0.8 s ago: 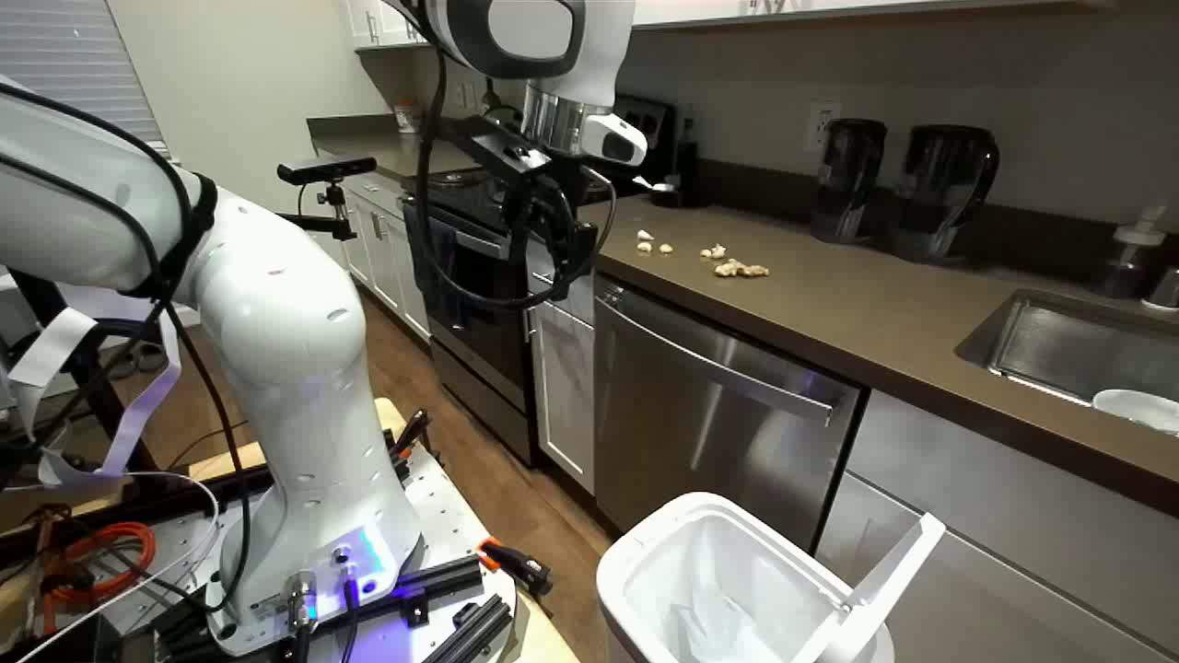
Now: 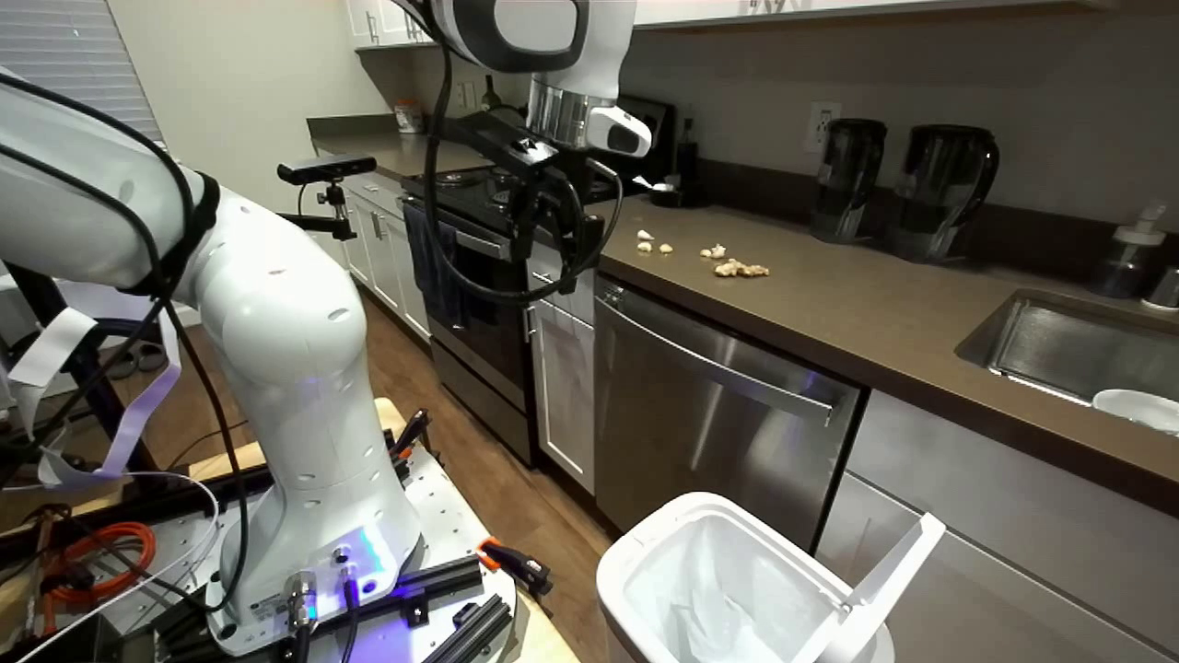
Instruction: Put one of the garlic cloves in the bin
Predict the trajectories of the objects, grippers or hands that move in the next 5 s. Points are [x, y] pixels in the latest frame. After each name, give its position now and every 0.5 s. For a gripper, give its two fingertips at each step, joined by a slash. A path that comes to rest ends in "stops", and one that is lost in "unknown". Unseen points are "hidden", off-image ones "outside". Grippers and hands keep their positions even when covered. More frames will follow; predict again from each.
tan knobbly ginger-like piece: [741, 269] [741, 269] [741, 269] [741, 269] [741, 269] [741, 269] [742, 269] [744, 270] [745, 268] [741, 260] [712, 292]
black two-finger gripper: [566, 293]/[518, 258] [632, 239]/[588, 215] [691, 214]/[652, 197] [719, 227]/[686, 210] [729, 244]/[699, 226] [736, 255]/[708, 239] [739, 265]/[715, 251] [736, 274]/[719, 262] [732, 277]/[721, 268] [726, 269]/[716, 260] [693, 301]/[683, 291]

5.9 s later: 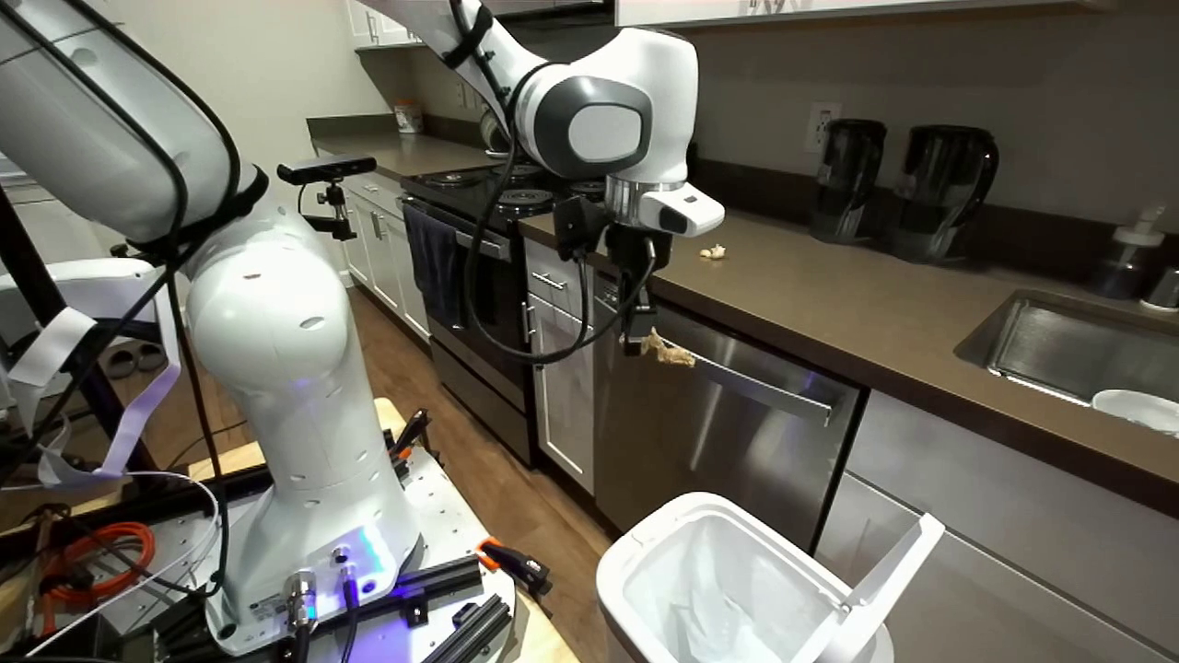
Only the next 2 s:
tan knobbly ginger-like piece: [661, 348] [655, 451] [648, 554] hidden hidden
black two-finger gripper: [636, 355]/[626, 346] [651, 364]/[643, 337] [667, 372]/[660, 328] [680, 315]/[659, 279] [678, 254]/[647, 236]

